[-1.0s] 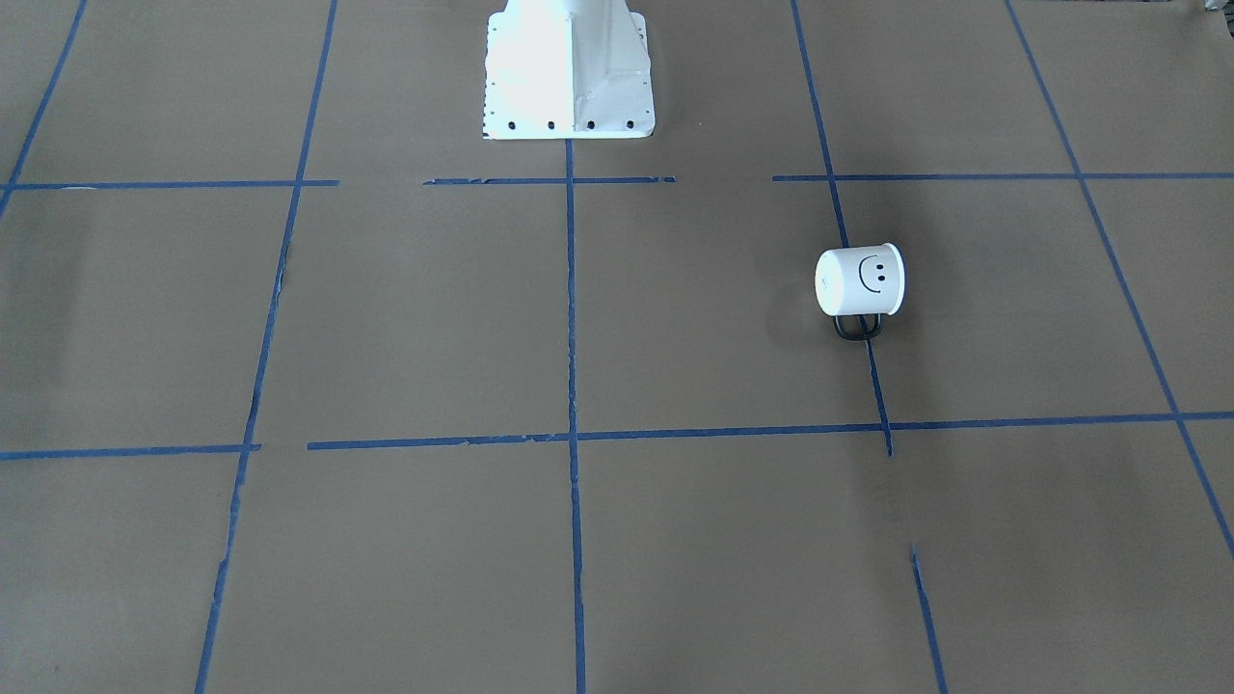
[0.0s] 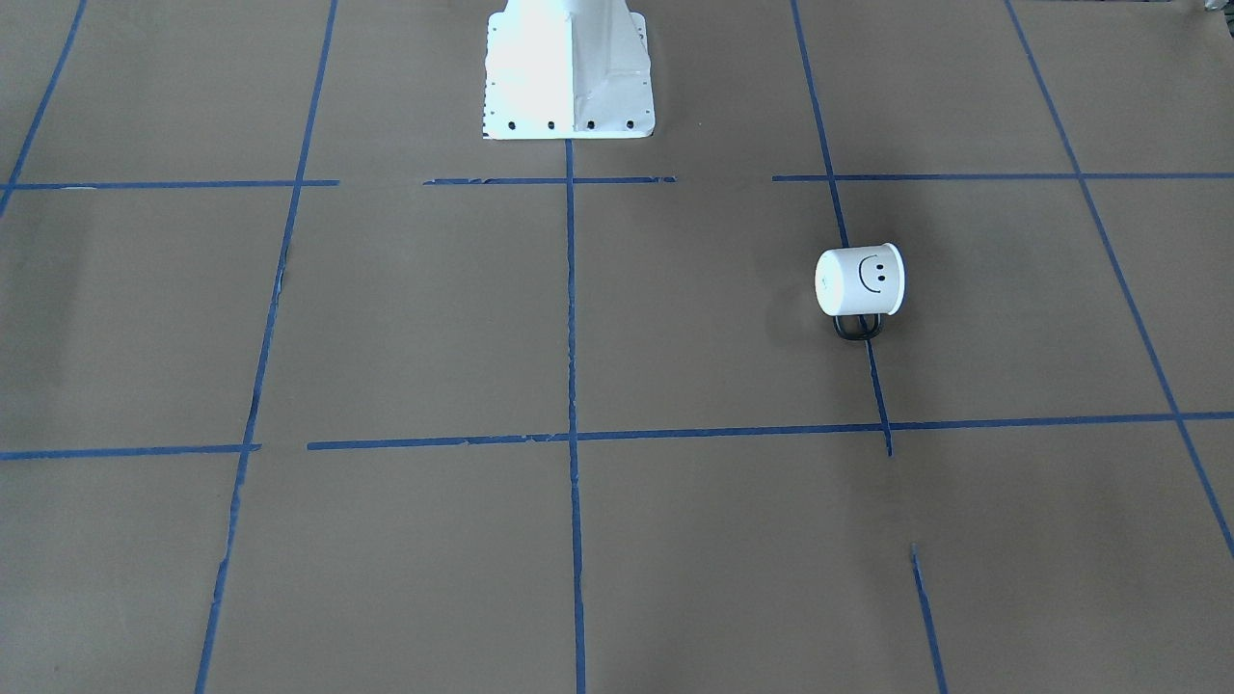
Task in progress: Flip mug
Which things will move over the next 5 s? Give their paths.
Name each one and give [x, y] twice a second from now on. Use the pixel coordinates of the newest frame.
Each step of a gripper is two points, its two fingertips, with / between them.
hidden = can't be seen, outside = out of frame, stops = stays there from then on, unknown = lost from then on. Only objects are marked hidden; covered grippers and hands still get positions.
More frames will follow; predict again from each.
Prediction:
white smiley mug: [860, 283] [860, 283] [860, 283] [860, 283] [860, 283] [858, 283] [850, 284] [828, 286] [777, 307] [712, 336] [661, 335]
robot's left gripper: outside outside/[1185, 300] [1125, 326]/[1062, 318] [1001, 297]/[959, 283] [937, 289]/[910, 264] [898, 289]/[879, 261] [843, 266]/[836, 256] [812, 268]/[811, 266] [770, 304]/[768, 303] [681, 343]/[679, 343] [591, 327]/[587, 328]

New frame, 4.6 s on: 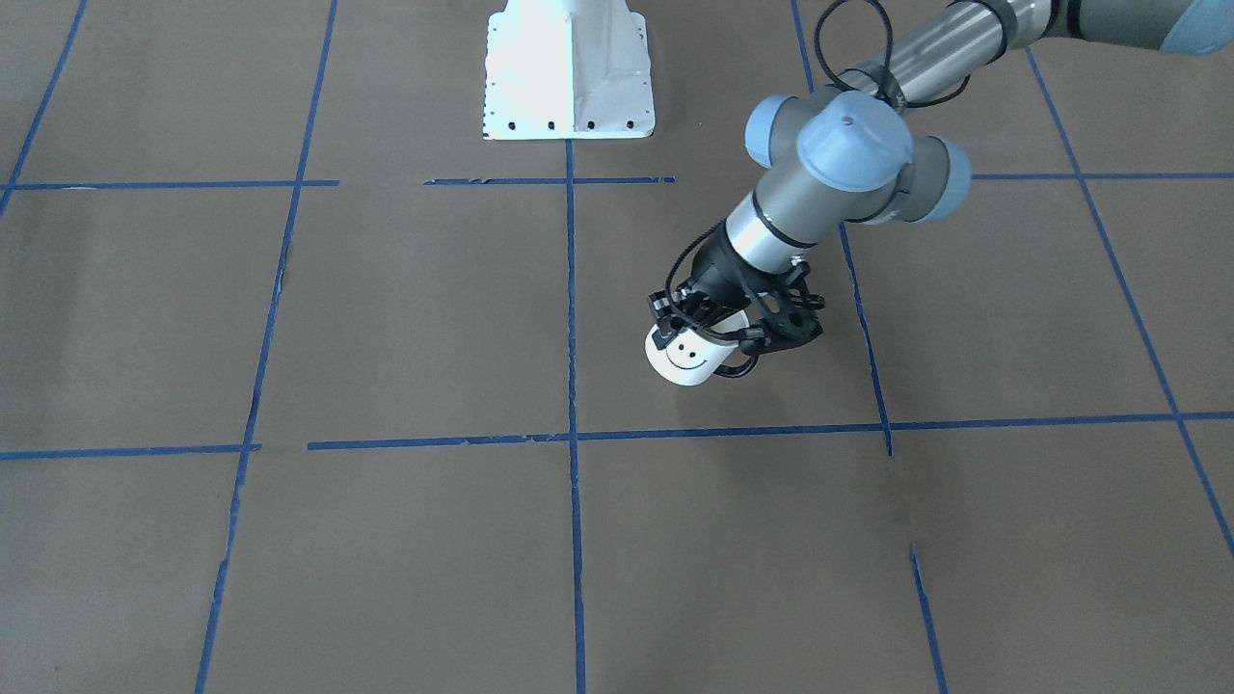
white smiley mug: [696, 343] [650, 333] [605, 323] [585, 316] stops
robot's left gripper: [662, 342]/[659, 343] [576, 326]/[572, 326] [575, 309]/[541, 315] [613, 299]/[544, 309] [807, 327]/[736, 323] [1129, 346]/[1050, 330] outside outside outside stops

